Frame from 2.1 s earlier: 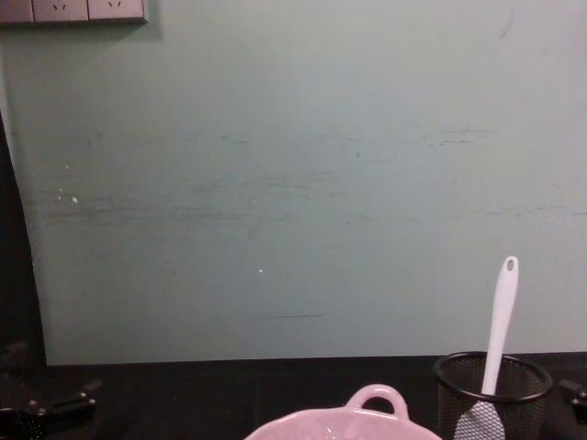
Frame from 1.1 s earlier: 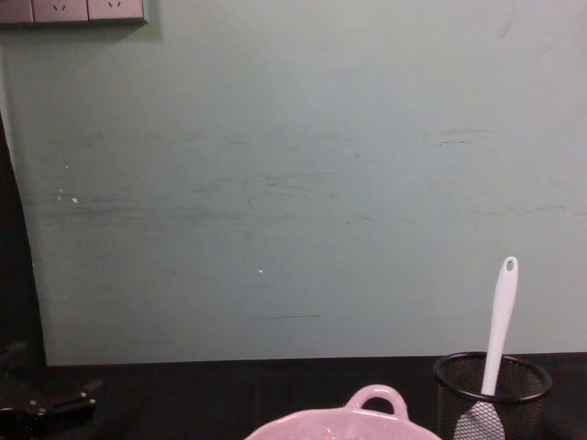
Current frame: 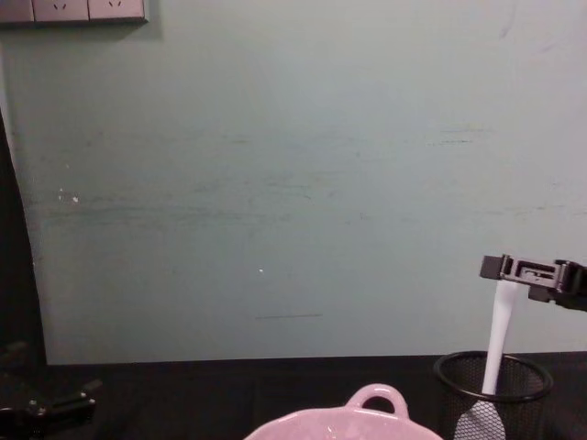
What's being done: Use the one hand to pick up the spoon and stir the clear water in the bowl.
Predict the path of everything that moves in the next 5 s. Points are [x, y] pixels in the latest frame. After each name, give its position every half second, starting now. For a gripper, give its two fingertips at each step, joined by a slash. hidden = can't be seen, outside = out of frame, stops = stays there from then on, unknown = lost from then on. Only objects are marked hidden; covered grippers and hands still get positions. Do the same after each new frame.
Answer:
white spatula spoon: [492, 373] [492, 373] [491, 372] [491, 371] [491, 354] [495, 272] [458, 294] [411, 341] [362, 385] [319, 397] [342, 368]
right gripper: [486, 267]/[534, 292] [460, 271]/[512, 298] [469, 275]/[502, 292] [478, 279]/[493, 285] [481, 264]/[491, 268] [476, 179]/[487, 185] [437, 199]/[448, 200] [389, 245]/[400, 240] [340, 286]/[351, 275] [298, 297]/[311, 286] [317, 276]/[331, 267]

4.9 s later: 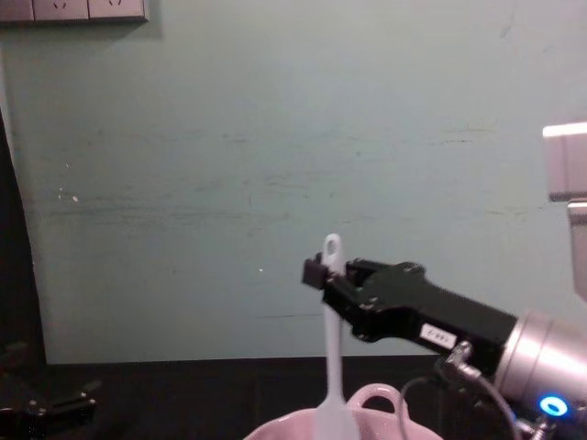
white spatula spoon: [335, 363] [372, 386] [292, 395] [342, 362] [364, 401] [294, 392] [358, 368] [345, 400] [309, 380] [357, 373] [338, 388]
right gripper: [309, 273]/[324, 264] [348, 290]/[359, 279] [273, 291]/[288, 280] [310, 270]/[325, 261] [336, 300]/[349, 288] [270, 291]/[285, 280] [330, 272]/[345, 263] [318, 300]/[334, 288] [282, 283]/[298, 273] [331, 275]/[345, 266] [313, 286]/[328, 276]

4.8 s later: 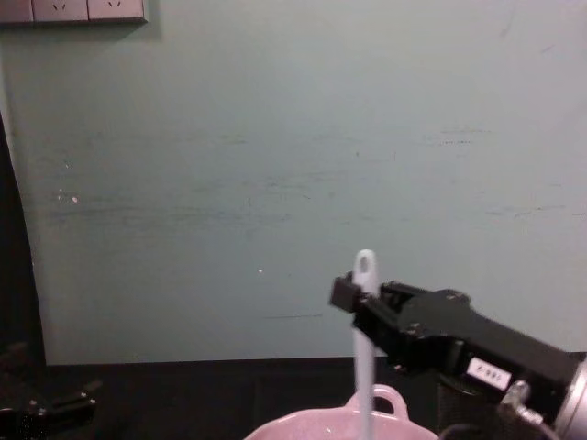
white spatula spoon: [365, 396] [296, 375] [294, 376] [291, 377] [289, 378] [306, 388] [323, 398] [336, 395] [349, 389] [361, 382] [306, 386]
right gripper: [338, 293]/[353, 282] [274, 276]/[290, 268] [268, 279]/[284, 270] [262, 281]/[278, 273] [256, 284]/[271, 275] [272, 292]/[287, 282] [288, 299]/[303, 289] [302, 295]/[317, 285] [315, 288]/[329, 279] [327, 281]/[342, 272] [275, 285]/[291, 276]

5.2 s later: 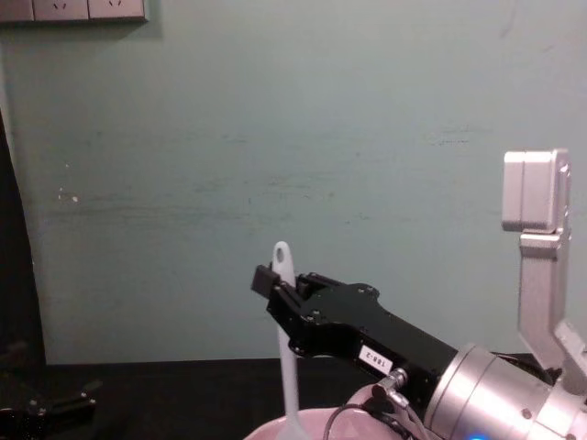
white spatula spoon: [289, 379] [349, 358] [349, 381] [305, 380] [340, 365] [359, 387] [298, 396] [347, 368] [390, 372] [410, 368] [420, 336]
right gripper: [260, 280]/[276, 271] [318, 262]/[334, 255] [317, 281]/[333, 272] [276, 280]/[292, 271] [305, 271]/[322, 263] [322, 287]/[338, 278] [256, 298]/[273, 290] [306, 275]/[323, 268] [348, 273]/[362, 265] [379, 272]/[391, 262] [400, 241]/[412, 232]

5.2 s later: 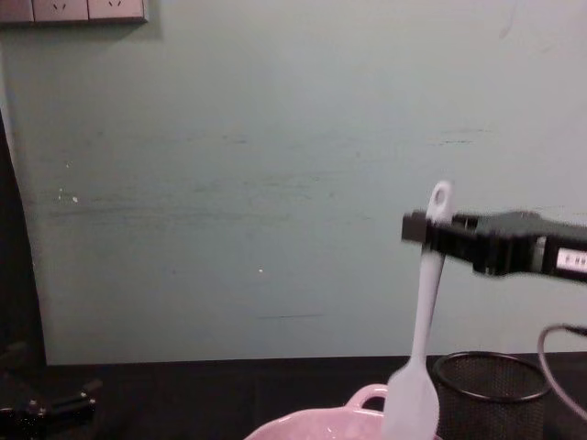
white spatula spoon: [424, 324] [469, 294] [515, 265] [510, 310] [505, 356] [506, 369] [508, 373] stops
right gripper: [409, 228]/[420, 220] [468, 198]/[478, 198] [526, 169]/[537, 175] [516, 217]/[526, 223] [506, 266]/[516, 271] [503, 279]/[513, 284] [493, 274]/[513, 289] [494, 287]/[520, 302] [497, 305]/[527, 316] outside outside

